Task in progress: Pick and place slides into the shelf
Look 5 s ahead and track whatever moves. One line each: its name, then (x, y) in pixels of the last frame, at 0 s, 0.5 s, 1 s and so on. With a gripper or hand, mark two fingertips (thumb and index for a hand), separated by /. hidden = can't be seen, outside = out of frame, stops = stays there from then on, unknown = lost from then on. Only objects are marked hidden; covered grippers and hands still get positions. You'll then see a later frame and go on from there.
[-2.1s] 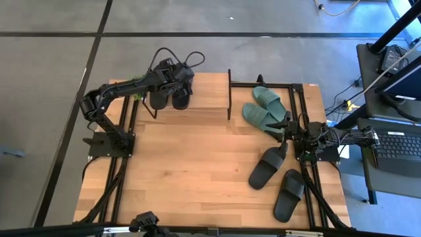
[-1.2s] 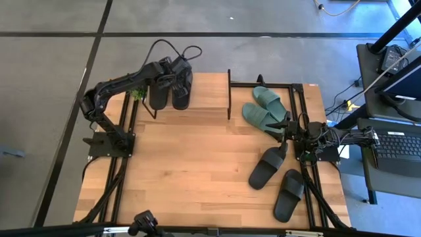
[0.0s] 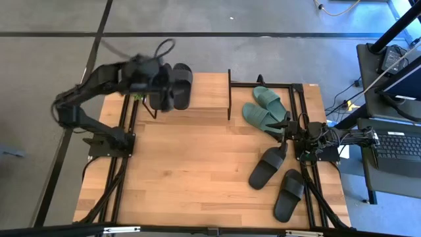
robot's left gripper: (180, 79)/(183, 90) (179, 110)/(181, 121) (179, 132)/(182, 141) stops
robot's right gripper: (264, 130)/(265, 125) (264, 130)/(265, 125) (264, 130)/(265, 125) (265, 130)/(266, 125) (265, 130)/(266, 125) (266, 128)/(267, 123) (258, 132)/(258, 126) (262, 159)/(264, 154) (278, 177)/(279, 172) (269, 180)/(272, 176) (268, 188)/(272, 182)

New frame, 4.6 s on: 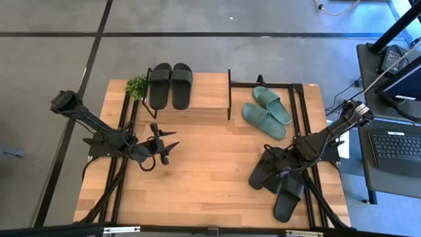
black slide sandal: (289, 196) (289, 196) (289, 196) (289, 196) (288, 194) (289, 193) (289, 193) (286, 201) (262, 199) (237, 176) (219, 143)
robot's right gripper: (268, 182)/(271, 177) (267, 189)/(271, 183) (273, 197)/(278, 189) (288, 201)/(292, 192) (294, 192)/(297, 183) (292, 188)/(296, 180) (295, 185)/(296, 185) (290, 193)/(290, 193) (263, 194)/(263, 193) (234, 160)/(234, 159) (219, 129)/(219, 128)

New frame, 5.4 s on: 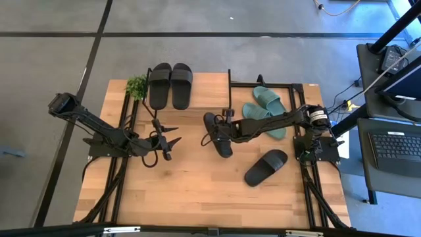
robot's left gripper: (179, 129)/(181, 137) (179, 129)/(181, 137) (184, 135)/(186, 143) (192, 129)/(195, 136) (200, 127)/(203, 134) (200, 126)/(203, 133) (200, 126)/(203, 133) (199, 126)/(203, 133) (199, 126)/(203, 133) (199, 126)/(203, 133) (198, 120)/(202, 127)
robot's right gripper: (218, 125)/(218, 125) (216, 128)/(216, 128) (215, 129)/(215, 128) (213, 129)/(213, 129) (213, 130)/(213, 129) (212, 132)/(212, 129) (212, 139)/(212, 132) (218, 145)/(217, 138) (224, 178)/(221, 171) (222, 177)/(220, 171) (213, 161)/(211, 155)

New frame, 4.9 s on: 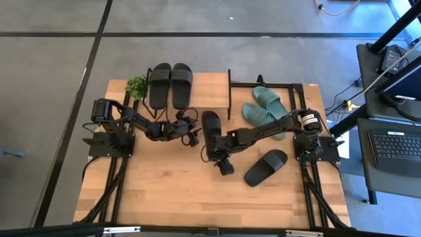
black slide sandal: (212, 133) (213, 120) (213, 116) (213, 115) (213, 115) (213, 115) (213, 115) (213, 115) (214, 114) (217, 112) (220, 111)
human hand: outside outside (91, 70)/(90, 81) (172, 21)/(170, 30) outside outside outside outside outside outside outside
robot's left gripper: (198, 121)/(202, 128) (200, 114)/(204, 121) (203, 125)/(206, 132) (196, 139)/(197, 148) (193, 146)/(193, 155) (190, 149)/(189, 157) stops
robot's right gripper: (214, 165)/(212, 159) (211, 154)/(210, 148) (210, 152)/(209, 145) (208, 143)/(208, 137) (208, 145)/(207, 138) (202, 138)/(202, 131) (212, 138)/(212, 131) (212, 134)/(212, 134) (213, 133)/(213, 133) (217, 132)/(217, 132) (218, 129)/(218, 129)

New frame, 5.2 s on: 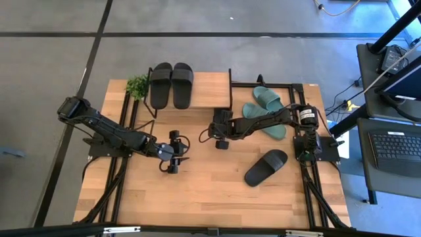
black slide sandal: (266, 168) (266, 168) (266, 168) (266, 168) (266, 168) (266, 168) (266, 168) (266, 168) (266, 168) (251, 174) (219, 163)
robot's left gripper: (190, 149)/(189, 157) (190, 149)/(189, 157) (190, 149)/(189, 157) (190, 149)/(189, 157) (188, 148)/(188, 157) (188, 148)/(188, 157) (188, 148)/(188, 157) (187, 150)/(187, 159) (187, 150)/(187, 159) (184, 158)/(182, 167) (178, 168)/(175, 177)
robot's right gripper: (218, 128)/(219, 127) (218, 129)/(219, 126) (218, 131)/(219, 124) (217, 135)/(218, 128) (232, 141)/(234, 133) (249, 171)/(253, 164) (261, 175)/(268, 169) (271, 168)/(278, 164) (273, 164)/(274, 163) (261, 170)/(261, 170) (224, 152)/(224, 151)

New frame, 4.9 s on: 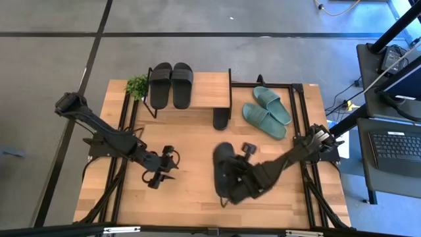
black slide sandal: (224, 169) (202, 142) (202, 137) stops
robot's right gripper: (230, 157)/(231, 157) (207, 127)/(208, 127) (206, 126)/(206, 126) (206, 126)/(207, 124) (205, 130)/(207, 123) (203, 148)/(203, 139) (197, 170)/(197, 163) (201, 164)/(201, 161) (201, 164)/(201, 164) (199, 166)/(199, 166) (200, 161)/(200, 161)

